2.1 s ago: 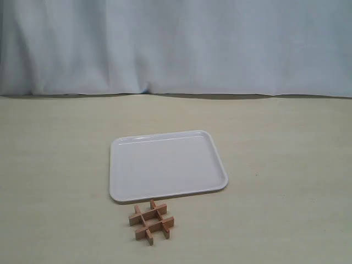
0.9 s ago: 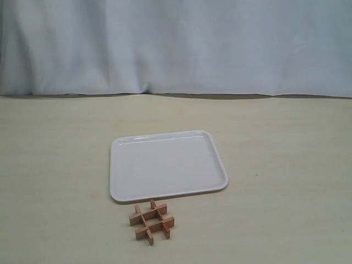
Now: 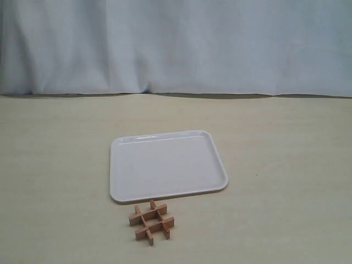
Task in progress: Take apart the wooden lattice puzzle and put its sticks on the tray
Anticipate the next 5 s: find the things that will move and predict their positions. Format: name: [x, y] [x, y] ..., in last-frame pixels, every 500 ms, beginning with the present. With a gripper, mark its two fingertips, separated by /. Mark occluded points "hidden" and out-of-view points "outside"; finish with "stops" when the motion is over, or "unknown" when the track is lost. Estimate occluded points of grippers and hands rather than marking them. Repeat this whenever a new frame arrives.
notched wooden stick: [155, 228] [155, 228] [155, 228] [155, 228] [155, 228] [155, 228] [155, 228] hidden hidden hidden [189, 156]
black robot gripper: outside [300, 144]/[302, 141] [231, 186]/[231, 180] [169, 219]/[163, 205] [162, 227]/[157, 216] [160, 228]/[156, 221] [158, 228]/[156, 223] [161, 218]/[159, 214] [166, 200]/[164, 195] [186, 161]/[185, 157] [192, 158]/[191, 150]

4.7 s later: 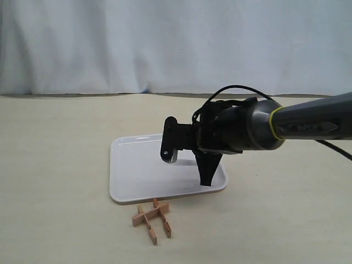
black robot gripper: [195, 155]/[195, 151] [189, 160]/[189, 150] [182, 178]/[180, 166] [176, 195]/[172, 182] [169, 213]/[163, 197] [165, 212]/[159, 199] [160, 212]/[156, 201] [159, 208]/[155, 198] [162, 201]/[157, 190] [162, 206]/[157, 196] [157, 208]/[154, 201]

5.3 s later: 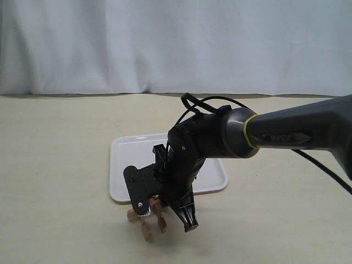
notched wooden stick: [146, 211] [148, 207] [150, 199] [157, 176] [160, 168] hidden [160, 168] hidden [160, 168] [160, 168] hidden
notched wooden stick: [158, 215] [159, 216] [160, 217] [160, 218] [161, 218] [161, 218] [162, 218] [169, 215] [174, 217] stops
notched wooden stick: [142, 222] [143, 223] [145, 223] [150, 222] [152, 222] [152, 222] [151, 222] [147, 224] stops
black robot gripper: [155, 210]/[152, 205] [156, 206]/[154, 201] [160, 198]/[158, 193] [171, 174]/[169, 168] [175, 167]/[173, 156] [157, 212]/[170, 199] [157, 223]/[170, 212] [161, 216]/[173, 208] [171, 196]/[184, 187] [173, 223]/[187, 214] [175, 231]/[187, 221]

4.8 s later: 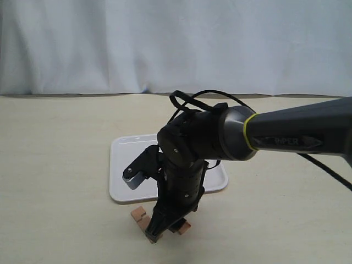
notched wooden stick: [174, 217] [174, 217] [174, 217] [163, 176] [172, 155] hidden [164, 177] stops
notched wooden stick: [146, 224] [146, 224] [146, 224] [146, 224] [146, 224] [146, 224] [146, 224] [141, 230] [149, 214] [178, 157] [187, 158]
black robot gripper: [173, 230]/[187, 218] [177, 232]/[187, 224] [179, 233]/[187, 226] [170, 193]/[179, 187] [174, 170]/[184, 164] [142, 230]/[160, 214] [127, 241]/[149, 221] [128, 236]/[140, 222] [138, 217]/[147, 206] [172, 157]/[181, 151] [177, 146]/[193, 136]

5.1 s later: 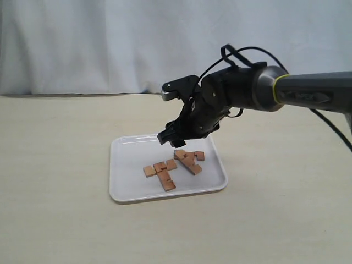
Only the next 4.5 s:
black robot gripper: [177, 146]/[195, 135] [249, 161]/[257, 156] outside outside outside outside outside outside outside outside

